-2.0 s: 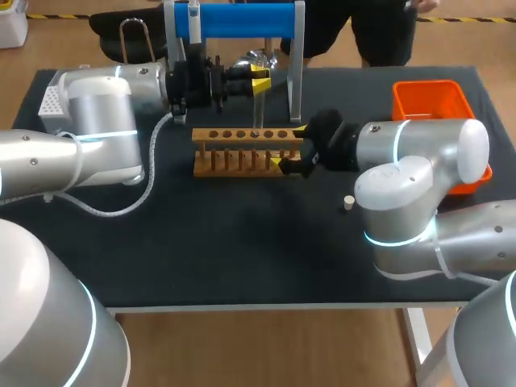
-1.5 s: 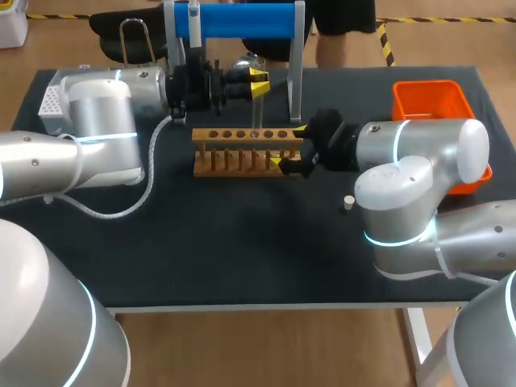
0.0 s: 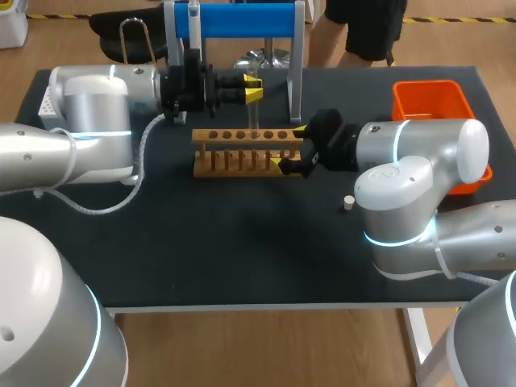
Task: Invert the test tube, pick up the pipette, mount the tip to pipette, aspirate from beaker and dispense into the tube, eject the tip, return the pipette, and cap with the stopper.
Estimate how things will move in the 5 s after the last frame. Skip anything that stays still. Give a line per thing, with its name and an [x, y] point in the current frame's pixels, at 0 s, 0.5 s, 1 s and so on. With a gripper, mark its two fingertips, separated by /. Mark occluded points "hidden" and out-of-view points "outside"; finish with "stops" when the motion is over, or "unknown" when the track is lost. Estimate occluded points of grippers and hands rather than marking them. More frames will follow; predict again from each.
clear glass test tube: [253, 106] [253, 106] [253, 108] [254, 111] [255, 114] [255, 117] [254, 119] [254, 121] stops
robot's left gripper: [262, 84]/[263, 90] [262, 86]/[263, 92] [263, 89]/[264, 95] [263, 90]/[264, 96] [264, 94]/[265, 99] [264, 96]/[265, 102] [264, 99]/[265, 105] [262, 101]/[264, 106] [263, 102]/[264, 108] [264, 103]/[265, 109] [262, 97]/[266, 115]

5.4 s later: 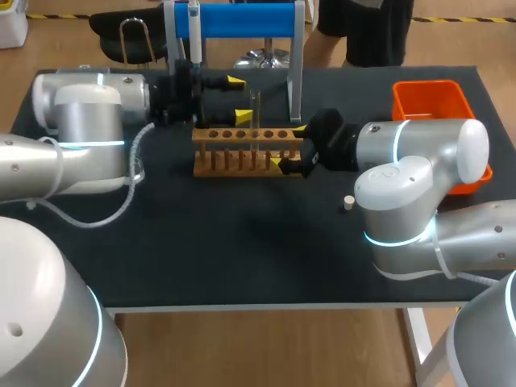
robot's left gripper: [246, 86]/[253, 111] [211, 84]/[220, 109] [198, 83]/[210, 107] [92, 77]/[116, 95] [35, 94]/[70, 103] [35, 97]/[71, 103] [46, 96]/[79, 101] [51, 95]/[84, 100] [51, 95]/[84, 100] [51, 94]/[85, 99] [57, 88]/[90, 92]

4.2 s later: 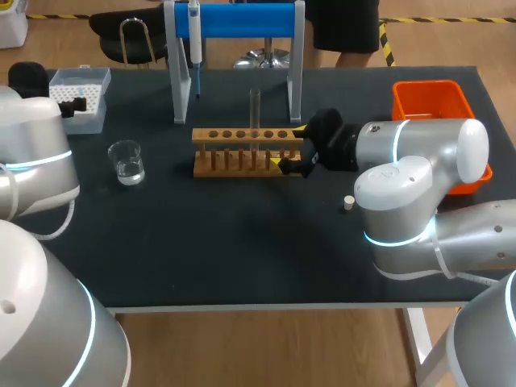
robot's left gripper: [51, 95]/[84, 100] [54, 93]/[88, 98] [58, 87]/[91, 90] [65, 84]/[86, 86] [68, 83]/[85, 85] [71, 83]/[86, 85] stops

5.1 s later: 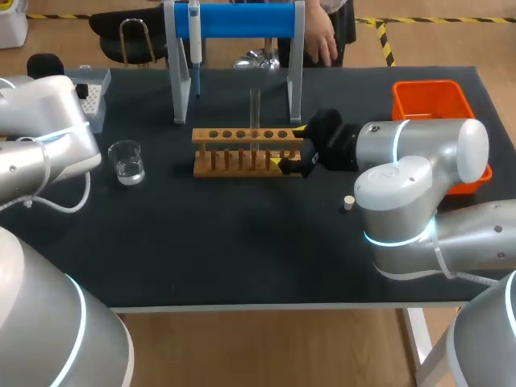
robot's left gripper: [74, 85]/[86, 87] [77, 86]/[85, 87] [77, 85]/[84, 86] [79, 86]/[83, 86] [81, 85]/[83, 85] [78, 79]/[81, 80] [76, 69]/[78, 70] [76, 59]/[78, 60] [81, 54]/[83, 55] [84, 53]/[86, 54] [138, 77]/[140, 78]

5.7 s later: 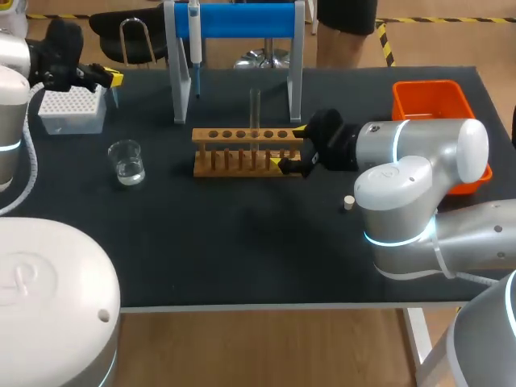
blue pipette tip: [115, 93] [160, 111] [213, 137] [221, 138] [230, 138] [239, 139] stops
robot's left gripper: [119, 75]/[121, 77] [166, 92]/[168, 94] [221, 118]/[223, 120] [246, 125]/[247, 127] [250, 126]/[251, 129] stops
robot's right gripper: [271, 161]/[290, 135] [271, 161]/[290, 135] [271, 161]/[290, 135] [271, 161]/[290, 135] [271, 161]/[290, 135] [270, 161]/[289, 135] [268, 157]/[282, 127] [278, 162]/[278, 128] [272, 164]/[267, 131] [255, 163]/[250, 131] [246, 160]/[241, 127]

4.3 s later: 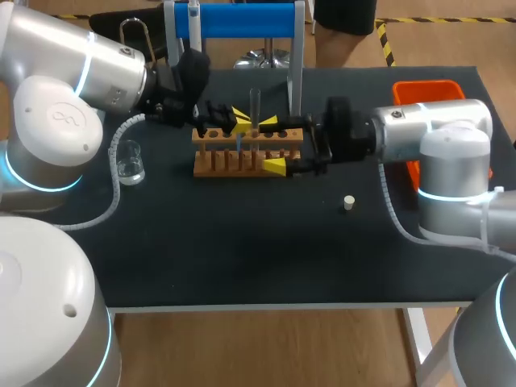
blue pipette tip: [239, 139] [240, 139] [240, 139] [240, 139] [240, 139] [240, 139] [243, 140] [255, 141] [314, 142] [370, 145] [390, 152]
robot's left gripper: [249, 122]/[250, 124] [251, 122]/[252, 124] [251, 123]/[252, 125] [251, 123]/[252, 125] [251, 123]/[252, 125] [251, 123]/[252, 125] [251, 123]/[252, 126] [247, 112]/[255, 136] stops
robot's right gripper: [260, 163]/[255, 131] [250, 162]/[244, 129] [240, 159]/[235, 127] [232, 159]/[227, 126] [228, 152]/[224, 131] [227, 147]/[224, 134] [226, 141]/[226, 139] [238, 145]/[238, 142] [295, 144]/[295, 142] [351, 149]/[351, 146] [373, 156]/[372, 154]

